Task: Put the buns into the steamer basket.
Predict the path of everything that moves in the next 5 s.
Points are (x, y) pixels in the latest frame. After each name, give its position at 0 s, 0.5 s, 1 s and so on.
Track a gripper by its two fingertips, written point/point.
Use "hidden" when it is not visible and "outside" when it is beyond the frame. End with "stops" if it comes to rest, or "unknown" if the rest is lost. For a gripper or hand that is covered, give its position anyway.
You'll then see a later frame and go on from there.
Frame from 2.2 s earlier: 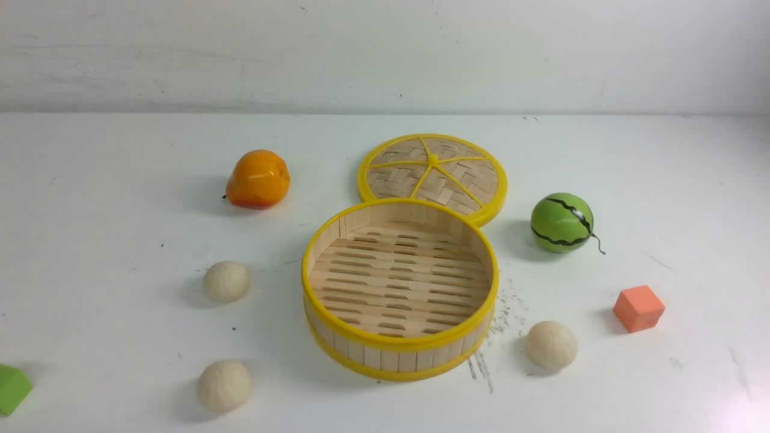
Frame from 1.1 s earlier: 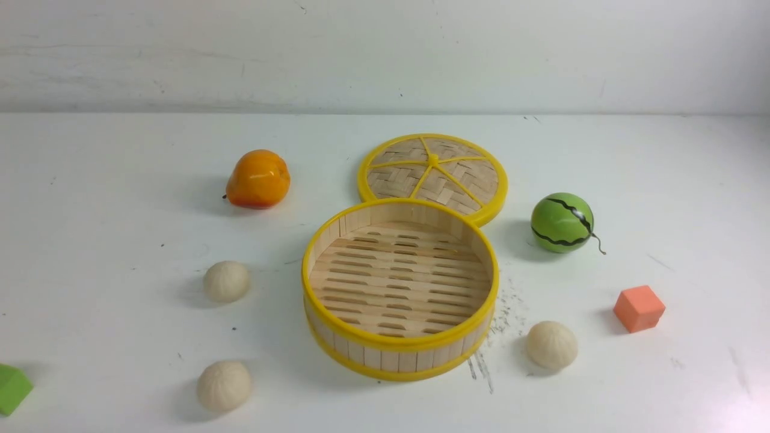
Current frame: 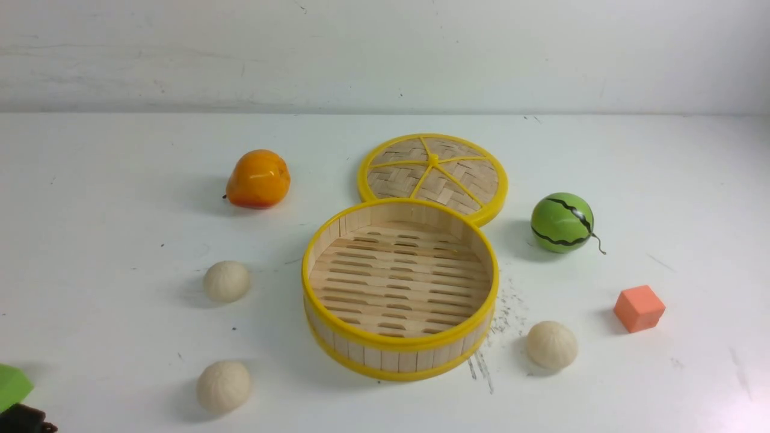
white bun: (226, 281) (226, 281) (226, 281) (226, 281) (226, 281) (260, 276) (345, 267) (395, 263) stops
robot's left gripper: outside/(28, 421) outside (63, 300)/(91, 300) (156, 269)/(211, 271) (197, 272)/(244, 276) (221, 264)/(222, 264) (369, 200)/(370, 200) (382, 266)/(410, 276) (318, 173)/(375, 194) (185, 301)/(243, 316) (199, 376)/(248, 388)

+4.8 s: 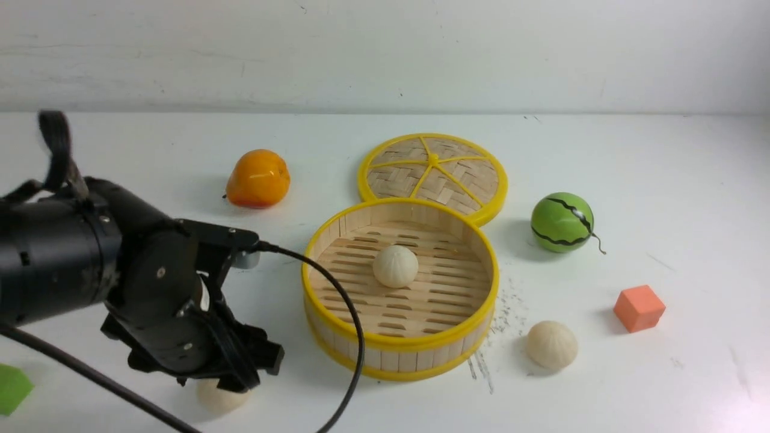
white bun: (224, 386) (221, 366) (318, 236) (337, 263) (334, 267) (328, 272) stops
robot's left gripper: (191, 368)/(245, 381) (215, 361)/(229, 365) (323, 230)/(324, 231) (342, 259)/(344, 259) (317, 253)/(363, 269) (282, 167)/(310, 172) (141, 266)/(141, 266) outside outside stops
robot's right gripper: outside outside outside outside outside outside outside outside outside (728, 304)/(728, 303) (543, 326)/(575, 305)

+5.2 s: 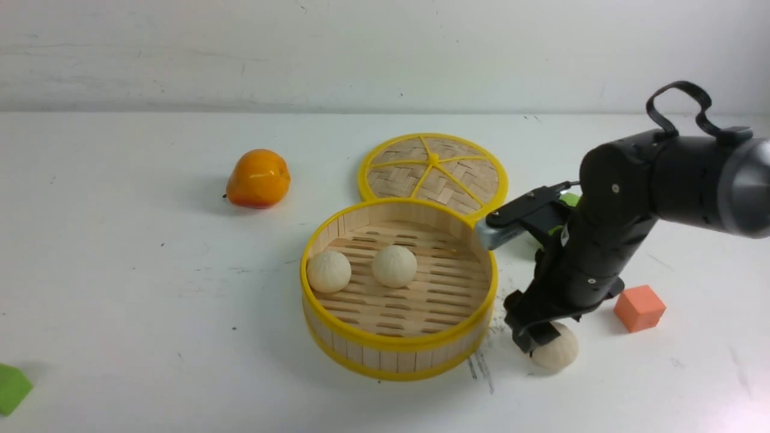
white bun: (552, 346) (519, 329) (443, 281) (437, 305) stops
robot's right gripper: (519, 342)/(566, 312) (550, 304)/(552, 302) (433, 267)/(438, 263) (418, 294)/(455, 266) (546, 146)/(547, 146) (710, 265)/(710, 265) (691, 257)/(691, 257) (727, 316)/(727, 316) outside outside outside

